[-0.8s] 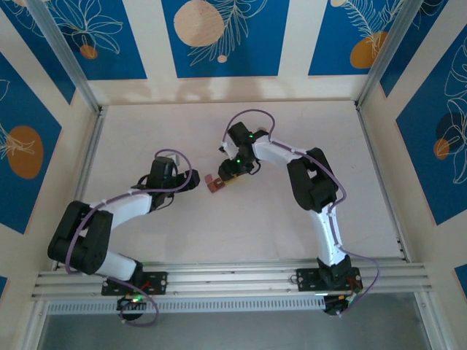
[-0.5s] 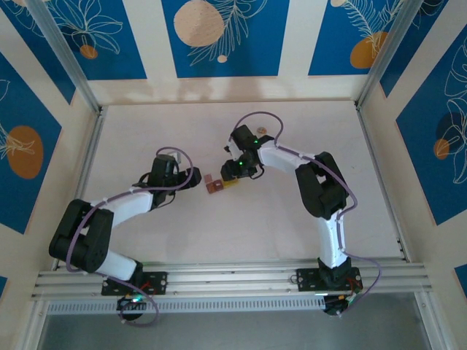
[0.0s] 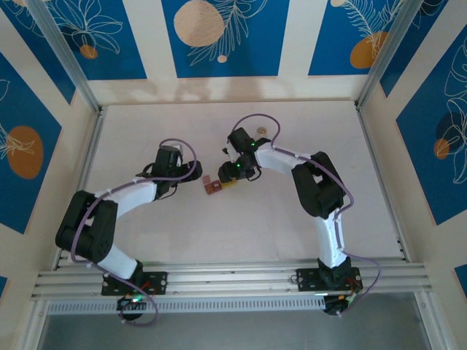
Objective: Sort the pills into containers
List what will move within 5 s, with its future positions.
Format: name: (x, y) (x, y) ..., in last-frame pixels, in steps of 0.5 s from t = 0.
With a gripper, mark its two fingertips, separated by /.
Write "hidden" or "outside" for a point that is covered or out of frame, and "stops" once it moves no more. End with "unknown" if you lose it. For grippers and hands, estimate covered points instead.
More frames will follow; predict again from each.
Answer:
robot's left gripper: (180, 172)/(198, 168) (183, 176)/(201, 173) (189, 180)/(206, 178) (195, 182)/(208, 181) (198, 186)/(208, 185) (201, 189)/(209, 188) (205, 188)/(212, 187) (203, 177)/(212, 176) (158, 155)/(184, 157) (130, 178)/(158, 175) (135, 174)/(162, 174)
robot's right gripper: (223, 180)/(236, 176) (223, 181)/(235, 177) (223, 180)/(235, 177) (223, 180)/(235, 176) (223, 180)/(235, 176) (222, 180)/(235, 176) (222, 179)/(235, 176) (232, 176)/(247, 176) (262, 159)/(281, 158) (304, 171)/(331, 175) (318, 164)/(341, 174)

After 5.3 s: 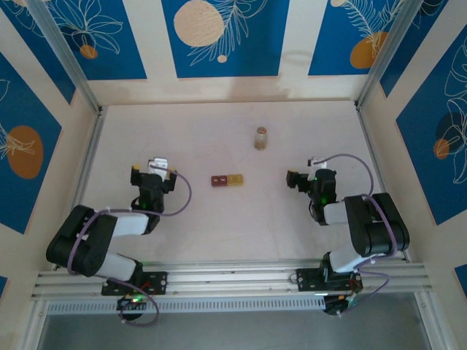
robot's right gripper: (294, 170)/(318, 170) (294, 161)/(318, 160) stops

